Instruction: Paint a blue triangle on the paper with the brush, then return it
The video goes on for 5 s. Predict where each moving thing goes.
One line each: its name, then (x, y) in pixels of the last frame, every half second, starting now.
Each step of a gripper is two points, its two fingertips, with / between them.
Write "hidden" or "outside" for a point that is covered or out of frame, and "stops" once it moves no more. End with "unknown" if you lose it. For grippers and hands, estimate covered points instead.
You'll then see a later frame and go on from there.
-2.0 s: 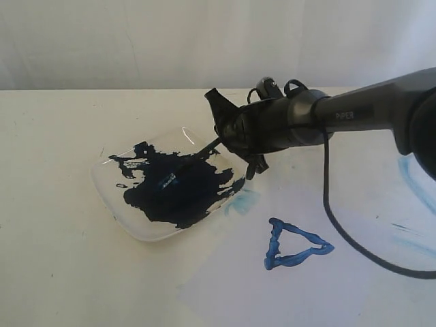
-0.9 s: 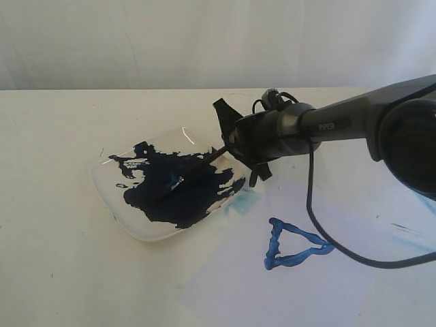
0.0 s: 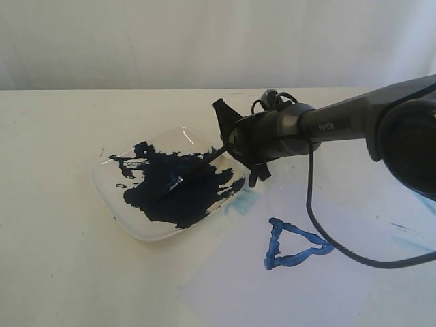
robot's left gripper: (3, 232)/(6, 234) (4, 233)/(7, 234) (4, 233)/(7, 235) (5, 234)/(8, 236) (1, 227)/(4, 229) (0, 225)/(3, 227) (0, 225)/(3, 227) outside outside stops
robot's right gripper: (233, 140)/(237, 144) (232, 142)/(236, 147) (229, 138)/(239, 152) (224, 101)/(238, 118) (297, 70)/(297, 70) (379, 82)/(379, 82) (361, 96)/(361, 96) (361, 104)/(361, 104) stops

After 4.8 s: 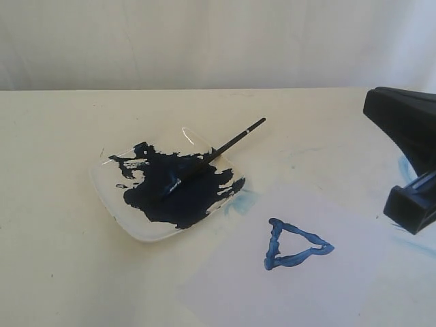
robot's right gripper: (362, 104)/(362, 104) (362, 104)/(362, 104) (362, 104)/(362, 104) (362, 104)/(362, 104) (362, 104)/(362, 104) (362, 104)/(362, 104) (362, 104)/(362, 104) (367, 101)/(367, 101) outside outside outside

